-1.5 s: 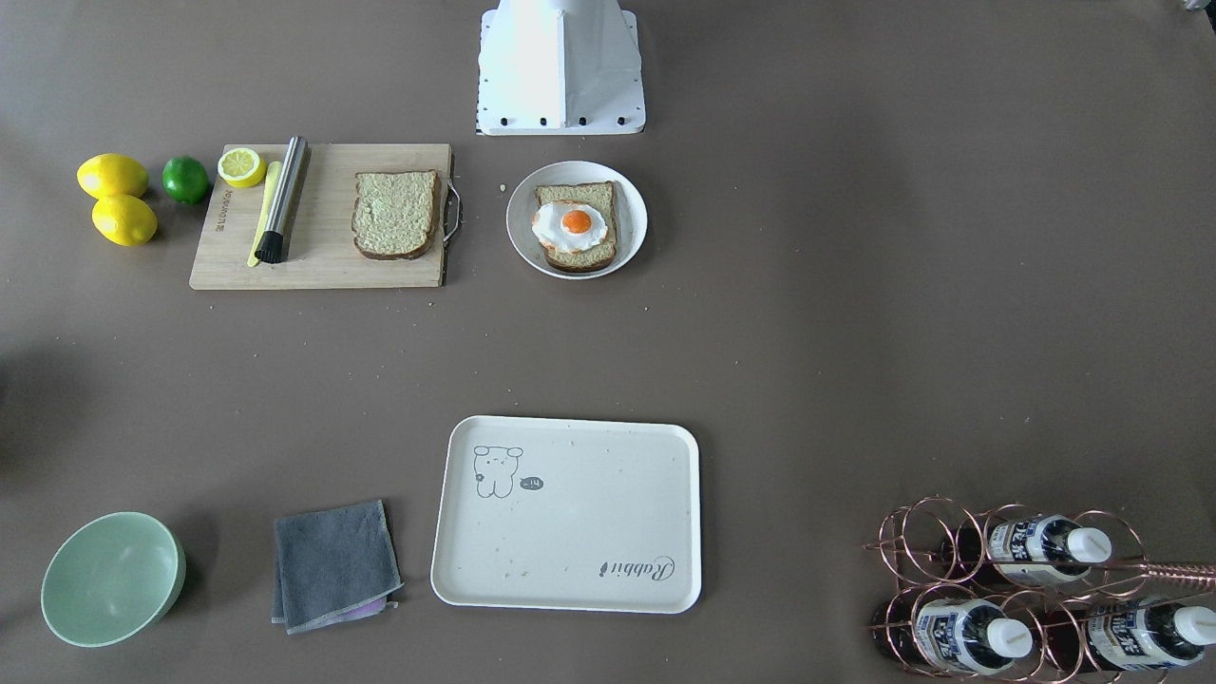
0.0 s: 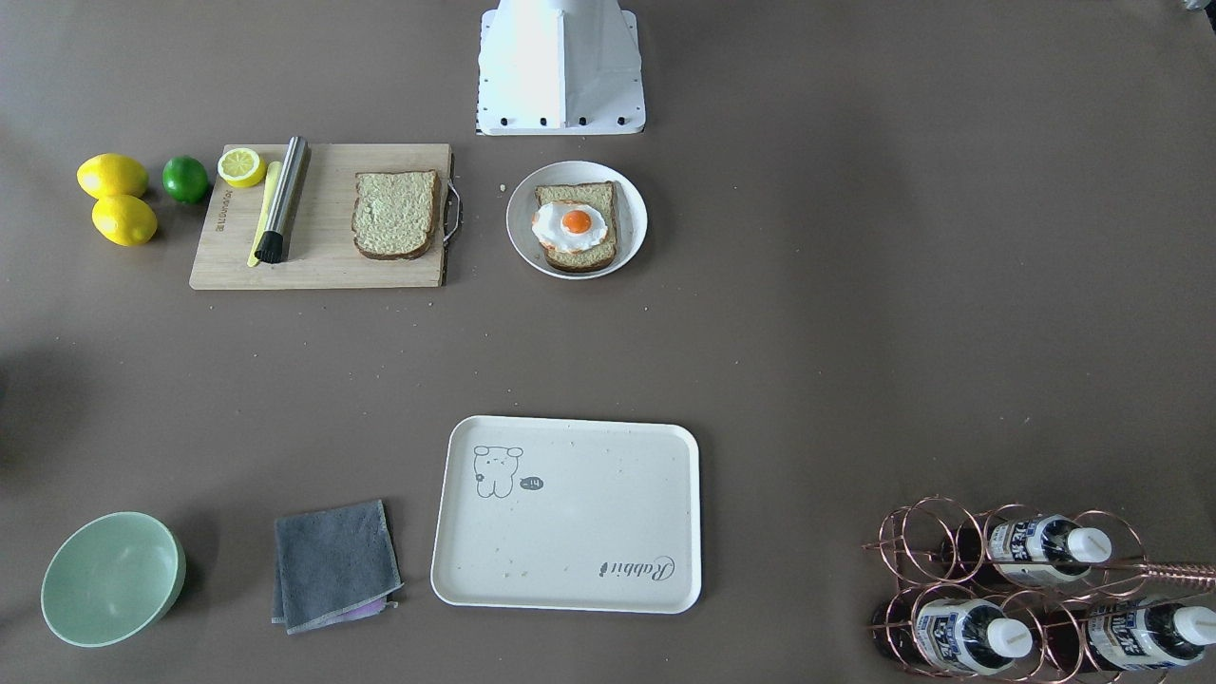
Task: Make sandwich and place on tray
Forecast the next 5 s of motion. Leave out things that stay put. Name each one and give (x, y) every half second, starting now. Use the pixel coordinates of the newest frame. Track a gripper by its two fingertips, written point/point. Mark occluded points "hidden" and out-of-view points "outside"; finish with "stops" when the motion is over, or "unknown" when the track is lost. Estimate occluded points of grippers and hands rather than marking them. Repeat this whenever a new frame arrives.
robot's left gripper: outside outside outside outside outside outside outside outside outside outside (1183, 252)/(1119, 242)

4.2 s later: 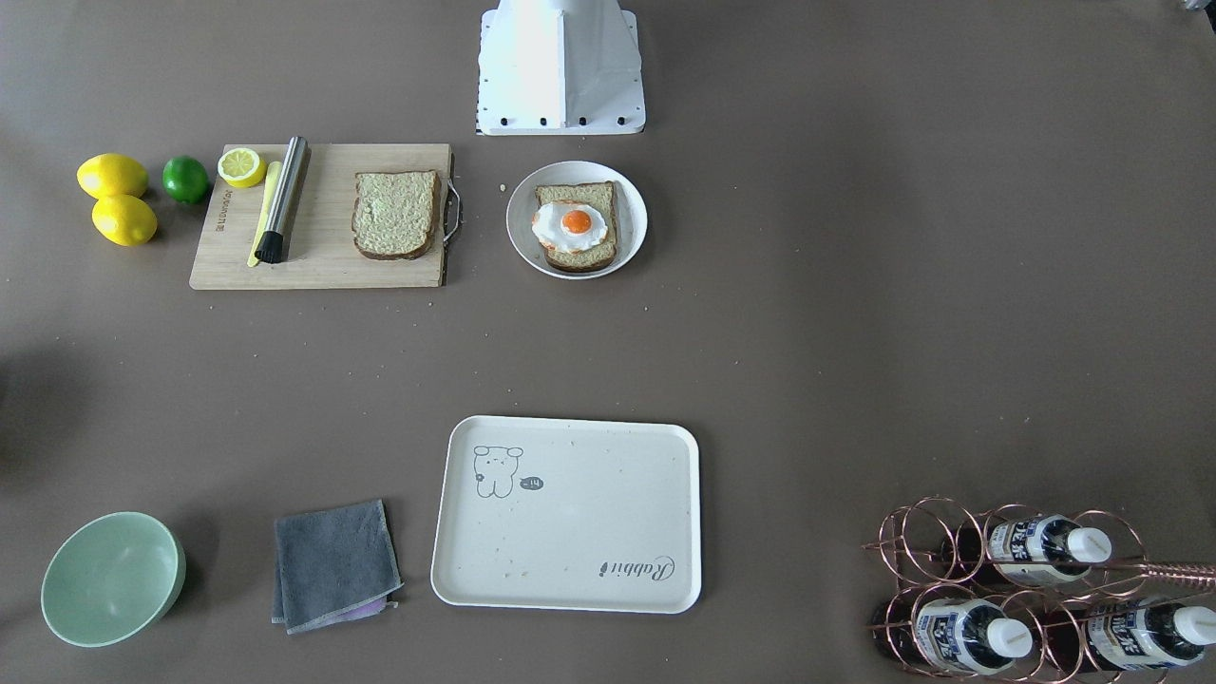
robot's left gripper: outside outside/(1197, 218) (1106, 266)/(1044, 259) (989, 283)/(929, 279) (950, 290)/(889, 287) (914, 291)/(853, 289) stops
robot's right gripper: outside outside outside (61, 252)/outside (202, 242)/(138, 256) (324, 227)/(266, 236) (387, 199)/(332, 210) (389, 199)/(334, 209) (386, 213)/(340, 220) (377, 216)/(361, 219) (381, 208)/(374, 209)

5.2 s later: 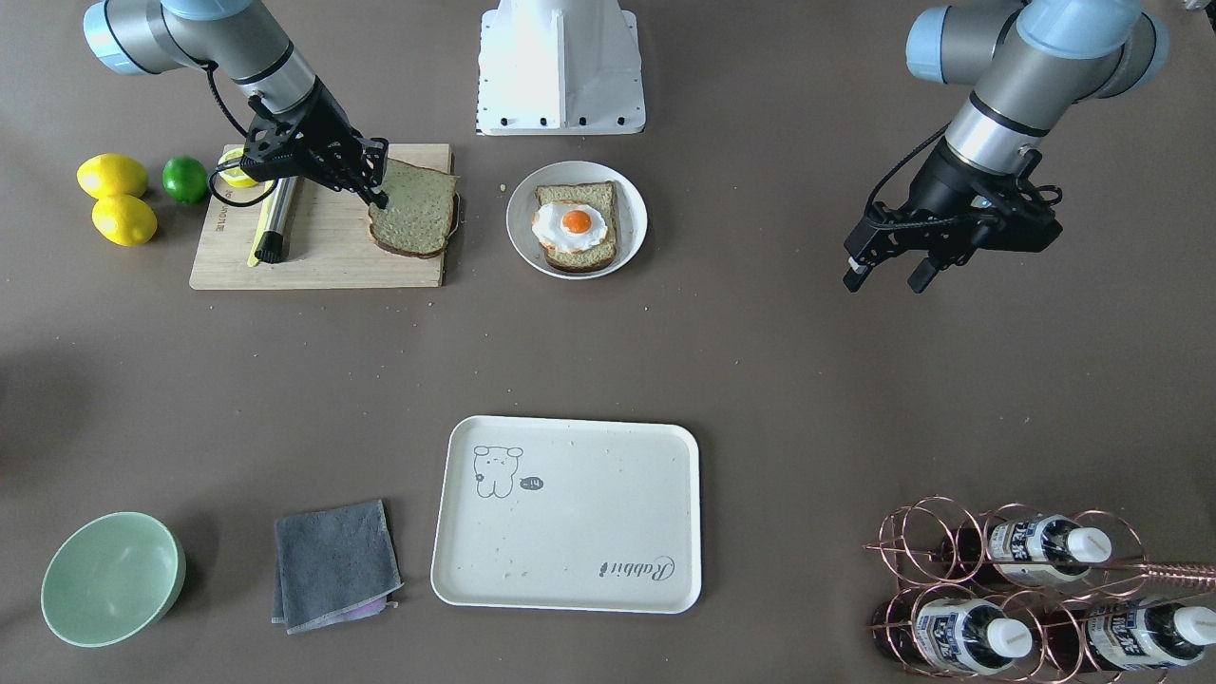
plain bread slice: (412, 207) (464, 203) (516, 198) (568, 194) (580, 213) stops
robot's left gripper: (911, 290)/(851, 288) (909, 289)/(849, 287) (909, 290)/(850, 289) (906, 290)/(846, 290) (900, 292)/(840, 292) (897, 292)/(837, 292) (863, 282)/(805, 282) (753, 237)/(699, 234) (687, 209)/(652, 205) (668, 214)/(636, 211) (647, 224)/(637, 223)
robot's right gripper: (383, 204)/(377, 205) (422, 178)/(418, 179) (500, 173)/(496, 174) (539, 189)/(535, 190) (550, 210)/(546, 211) (566, 192)/(527, 205) (533, 187)/(481, 203) (457, 219)/(406, 230) (392, 236)/(339, 245) (385, 240)/(333, 249) (385, 245)/(333, 253)

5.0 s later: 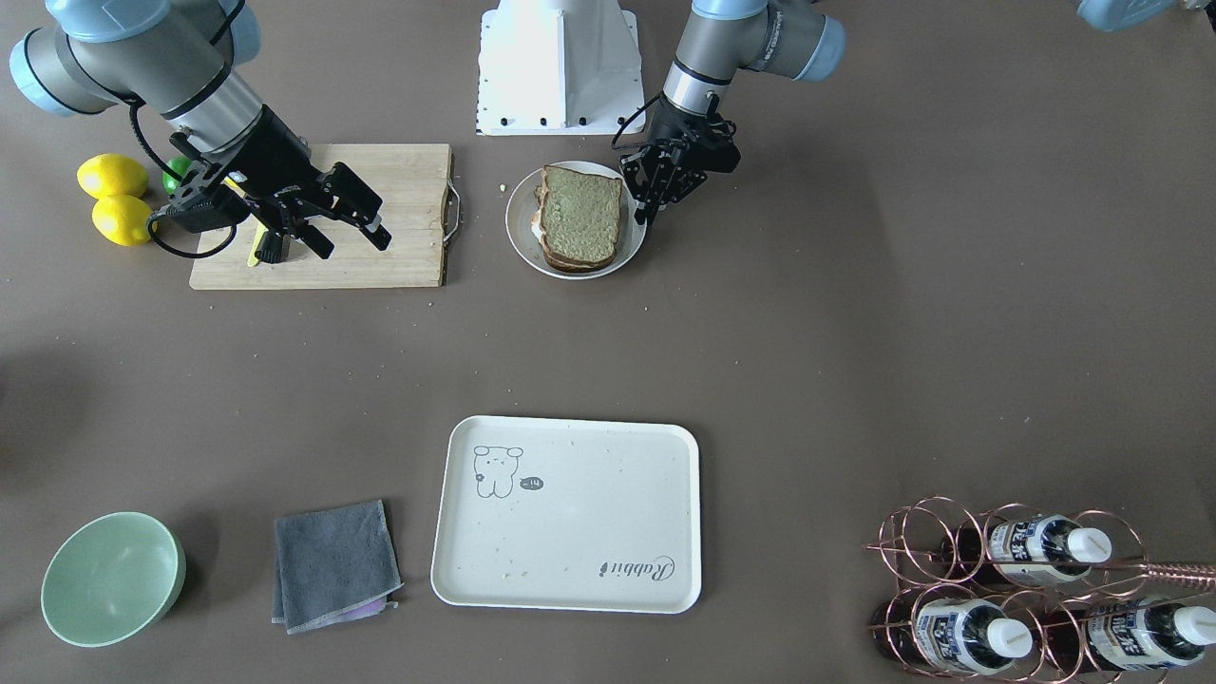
plain bread slice: (581, 215) (575, 216) (569, 218) (569, 294) (574, 382) (579, 471) (581, 494) (583, 506) stops
white round plate: (576, 220) (570, 220) (565, 220) (566, 295) (571, 382) (577, 469) (578, 492) (578, 504) stops
bread slice with egg topping: (578, 226) (571, 227) (565, 228) (564, 303) (568, 389) (573, 475) (575, 497) (577, 506) stops
fried egg: (570, 226) (565, 227) (559, 228) (560, 303) (566, 392) (571, 480) (573, 503) (574, 514) stops
robot's left gripper: (647, 224)/(637, 223) (637, 220)/(636, 220) (633, 215)/(632, 215) (638, 280)/(636, 280) (638, 361)/(636, 362) (653, 439)/(651, 439) (654, 464)/(653, 464) (653, 472)/(651, 472) (672, 473)/(641, 485) (701, 468)/(640, 491) (751, 398)/(687, 417)
robot's right gripper: (385, 245)/(333, 253) (385, 246)/(333, 254) (385, 245)/(332, 253) (383, 246)/(331, 256) (383, 250)/(330, 259) (381, 253)/(329, 261) (381, 255)/(329, 263) (383, 254)/(330, 263) (382, 255)/(330, 264) (376, 258)/(323, 268) (312, 278)/(259, 286)

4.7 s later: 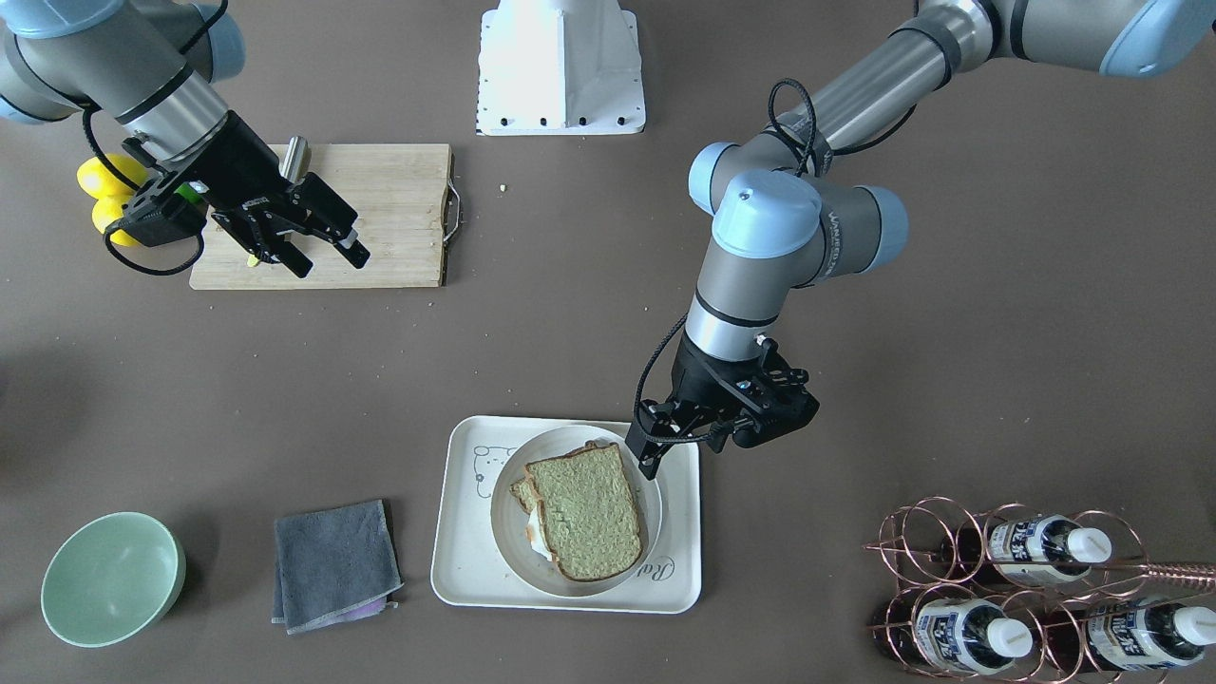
robot's left gripper: (711, 450)/(649, 473) (780, 352)/(712, 368) (905, 320)/(822, 336) (1181, 313)/(1070, 321) outside outside outside outside outside outside outside
robot's right gripper: (365, 263)/(312, 272) (250, 296)/(192, 304) (58, 317)/outside outside outside outside outside outside stops

